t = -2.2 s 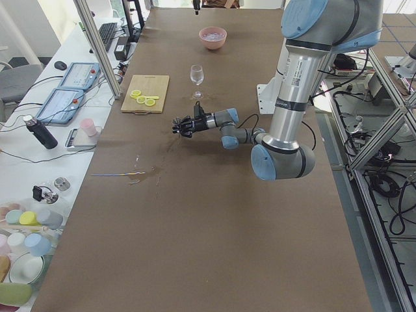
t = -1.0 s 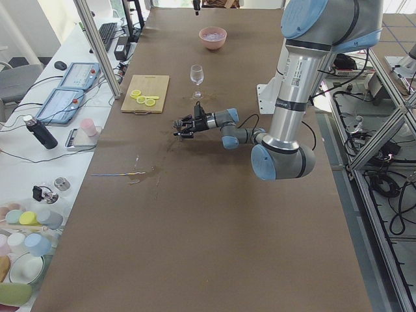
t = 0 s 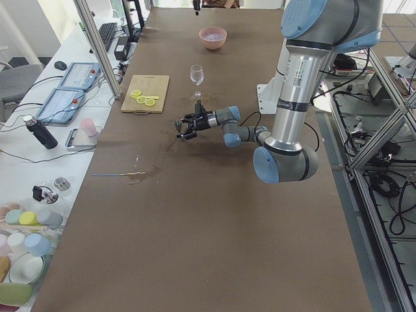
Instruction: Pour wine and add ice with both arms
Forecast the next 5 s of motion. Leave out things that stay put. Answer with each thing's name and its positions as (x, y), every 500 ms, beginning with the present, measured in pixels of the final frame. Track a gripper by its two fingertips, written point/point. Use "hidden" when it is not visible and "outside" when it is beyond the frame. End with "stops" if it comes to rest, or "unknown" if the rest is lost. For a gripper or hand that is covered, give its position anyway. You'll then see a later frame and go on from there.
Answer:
robot's left gripper: (176, 136)/(177, 124) (180, 133)/(180, 120) (184, 125)/(185, 113) (188, 113)/(189, 101) (177, 113)/(179, 103) (169, 116)/(172, 105) (167, 117)/(171, 105) stops
robot's right gripper: (198, 15)/(200, 11) (198, 15)/(200, 11) (198, 15)/(200, 11) (198, 15)/(199, 11) (198, 17)/(199, 12) (199, 21)/(200, 16) (209, 30)/(208, 24) (212, 37)/(210, 31) stops

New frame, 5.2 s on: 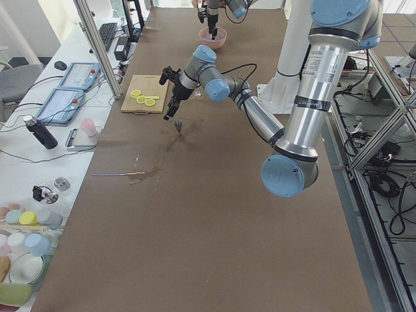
clear ice cube: (213, 37) (213, 37) (213, 37) (208, 34) (203, 31) (199, 29) (197, 38) (196, 48) (195, 56) (196, 62) (197, 69)
robot's left gripper: (165, 119)/(169, 108) (165, 120)/(169, 109) (165, 120)/(169, 108) (164, 119)/(168, 108) (152, 129)/(160, 119) (134, 155)/(149, 145) (145, 179)/(156, 162) (151, 189)/(163, 170) stops
robot's right gripper: (214, 40)/(211, 34) (214, 40)/(212, 35) (213, 38)/(212, 37) (212, 32)/(211, 30) (208, 28)/(207, 26) (199, 29)/(199, 28) (197, 35)/(197, 34) (196, 48)/(196, 47) (194, 58)/(195, 57) (196, 62)/(196, 61) (195, 64)/(195, 63)

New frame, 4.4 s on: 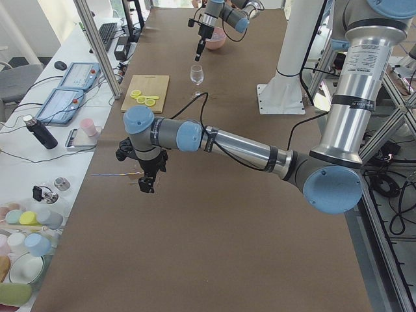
clear ice cube: (196, 61) (197, 68) (197, 74) (197, 79) stops
robot's left gripper: (152, 191)/(163, 172) (152, 191)/(163, 172) (151, 191)/(163, 172) (149, 192)/(160, 172) (146, 192)/(158, 173) (146, 196)/(158, 176) (148, 204)/(159, 183) (151, 216)/(160, 193) (159, 228)/(166, 204) stops
robot's right gripper: (196, 61)/(196, 61) (195, 64)/(195, 63) (195, 63)/(196, 61) (194, 59)/(195, 56) (189, 47)/(190, 42) (187, 29)/(186, 22) (189, 16)/(188, 10) (197, 16)/(195, 10) (197, 12)/(196, 6) (197, 10)/(197, 5) (196, 8)/(197, 4)

